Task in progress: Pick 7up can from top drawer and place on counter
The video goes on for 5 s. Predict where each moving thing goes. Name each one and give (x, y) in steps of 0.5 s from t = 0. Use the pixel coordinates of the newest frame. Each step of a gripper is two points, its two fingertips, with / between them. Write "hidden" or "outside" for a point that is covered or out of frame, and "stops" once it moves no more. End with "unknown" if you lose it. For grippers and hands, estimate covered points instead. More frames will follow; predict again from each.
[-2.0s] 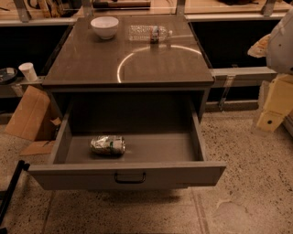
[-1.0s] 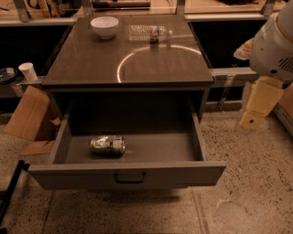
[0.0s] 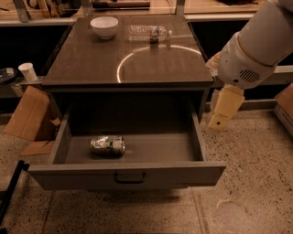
robot gripper with yellow fingers: (214, 131)/(206, 65) (198, 138)/(193, 76) (183, 144)/(179, 88) (173, 143)/(170, 92) (164, 143)/(160, 95) (155, 145)/(151, 99) (146, 148)/(141, 103) (138, 150)/(134, 107) (131, 154)/(129, 111) (125, 157)/(123, 114) (119, 159)/(118, 117)

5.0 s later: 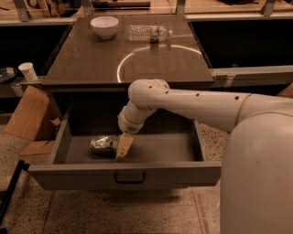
silver and green 7up can: (108, 145) (107, 143) (108, 141) (114, 129) (115, 122) (115, 117) (114, 112) (112, 102) (111, 94) (111, 84) (110, 70)
robot gripper with yellow fingers: (119, 159)/(118, 117) (115, 153)/(114, 129) (114, 148)/(113, 133) (121, 137)/(119, 121) (123, 130)/(120, 114) (123, 126)/(120, 108) (123, 122)/(119, 103) (121, 112)/(117, 92) (120, 105)/(117, 84) (120, 96)/(117, 75) (118, 82)/(117, 62)

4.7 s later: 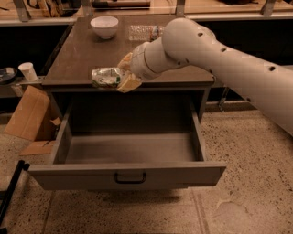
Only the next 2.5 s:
silver and green 7up can: (111, 78) (110, 66) (109, 60) (107, 57) (108, 58) (110, 60)
robot gripper with yellow fingers: (120, 90)/(117, 69) (118, 78)/(117, 58) (116, 72)/(117, 52) (115, 69)/(116, 50) (114, 72)/(119, 43) (114, 77)/(124, 33)

